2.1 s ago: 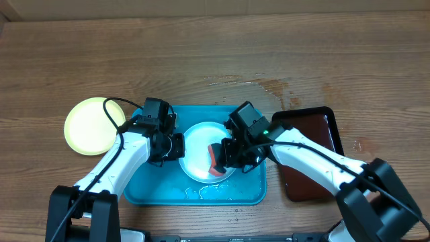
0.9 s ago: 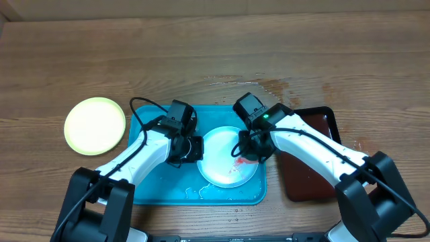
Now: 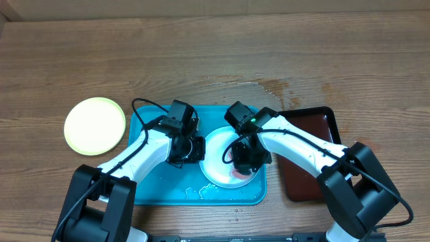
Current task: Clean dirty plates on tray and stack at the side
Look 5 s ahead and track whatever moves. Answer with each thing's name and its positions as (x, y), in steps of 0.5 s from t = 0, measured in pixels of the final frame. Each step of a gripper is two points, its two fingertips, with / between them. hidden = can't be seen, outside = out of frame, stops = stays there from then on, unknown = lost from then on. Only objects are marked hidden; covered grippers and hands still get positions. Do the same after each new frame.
red sponge with dark scouring pad: (241, 165) (221, 165) (236, 153) (230, 148) (231, 162) (244, 164) (250, 152) (241, 144) (232, 154) (229, 172) (227, 172)
robot's right gripper: (243, 169)/(243, 169) (222, 173)/(222, 173) (241, 164)/(241, 164) (233, 152)/(233, 152) (233, 170)/(233, 170) (241, 173)/(241, 173) (259, 157)/(259, 157) (243, 146)/(243, 146) (234, 166)/(234, 166) (231, 186)/(231, 185) (220, 184)/(220, 184)

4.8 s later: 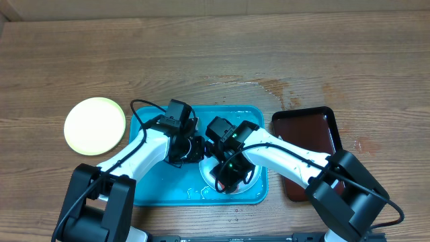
light blue plate: (230, 163) (231, 161) (232, 159) (234, 154) (236, 144) (242, 127) (268, 125) (297, 136) (308, 128) (314, 122) (313, 122)
red sponge with dark scouring pad: (226, 178) (230, 163) (233, 149) (245, 136) (268, 128) (306, 120) (340, 115) (375, 86) (393, 67) (400, 59) (399, 58)
robot's left gripper: (202, 158)/(202, 158) (200, 152)/(200, 152) (199, 152)/(199, 152) (203, 157)/(203, 157) (203, 154)/(203, 154) (209, 127)/(210, 127) (240, 114)/(240, 114) (267, 122)/(267, 122) (290, 112)/(290, 112) (291, 100)/(291, 100) (304, 107)/(304, 107)
robot's right gripper: (225, 188)/(225, 187) (215, 178)/(215, 178) (216, 170)/(217, 170) (247, 151)/(247, 151) (252, 135)/(252, 135) (309, 120)/(309, 120) (349, 122)/(349, 122) (370, 99)/(370, 99) (396, 72)/(396, 72) stops

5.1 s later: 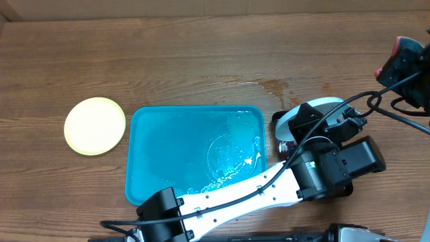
light blue plate: (312, 120) (316, 121) (318, 122) (318, 122) (319, 122) (288, 104) (237, 71) (210, 65) (190, 65) (145, 70) (102, 90)
red sponge with dark scouring pad: (398, 58) (397, 58) (401, 58) (412, 62) (416, 65) (401, 69) (378, 75) (348, 107) (318, 146) (306, 160) (306, 159)
robot's left gripper: (303, 105)/(303, 105) (313, 111)/(313, 111) (313, 111)/(313, 111) (313, 111)/(313, 111) (314, 111)/(314, 111) (286, 97)/(286, 97) (207, 65)/(208, 65) (150, 62)/(150, 62) (149, 67)/(149, 67) (122, 72)/(122, 72) (65, 108)/(65, 107)
robot's right gripper: (393, 71)/(393, 71) (392, 71)/(392, 71) (391, 71)/(391, 71) (418, 76)/(418, 77) (413, 76)/(413, 76) (412, 76)/(412, 76) (384, 83)/(384, 83) (314, 129)/(314, 129) (303, 154)/(315, 160) (298, 133)/(322, 142) (299, 134)/(324, 142)

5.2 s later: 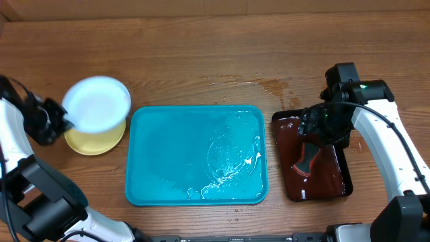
light blue plate: (96, 104) (103, 120) (96, 123) stops
robot's left gripper: (73, 124)/(73, 124) (87, 141)/(87, 141) (78, 150)/(78, 150) (69, 166)/(83, 139) (61, 136)/(82, 111) (101, 107)/(131, 96) (132, 95)/(164, 98) (113, 87)/(156, 96) (103, 92)/(149, 101) (103, 101)/(149, 109) (72, 131)/(128, 139)
robot's right gripper: (299, 135)/(325, 143) (299, 137)/(325, 145) (299, 137)/(326, 145) (296, 137)/(328, 146) (294, 123)/(325, 130) (293, 110)/(325, 113) (311, 89)/(350, 84) (322, 94)/(365, 84) (337, 97)/(385, 90) (338, 105)/(385, 99) (339, 98)/(387, 92)

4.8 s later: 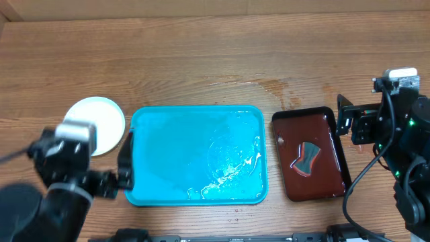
robot's left gripper: (76, 125)/(131, 133) (70, 131)/(126, 137) stops
robot's right gripper: (339, 98)/(387, 92) (335, 105)/(381, 99) (327, 104)/(370, 98) (321, 105)/(362, 99) (345, 82)/(396, 76) (356, 82)/(412, 75) (356, 82)/(412, 75) (356, 81)/(412, 75) (341, 84)/(392, 71) (332, 90)/(381, 74) (325, 97)/(370, 78)

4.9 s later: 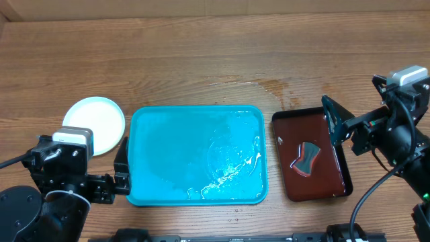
robot's right gripper: (325, 97)/(370, 78) (325, 97)/(371, 78) (340, 141)/(392, 118) (330, 160)/(379, 139) (311, 148)/(353, 128) (306, 141)/(343, 126) (303, 141)/(339, 128) (301, 143)/(333, 136) stops

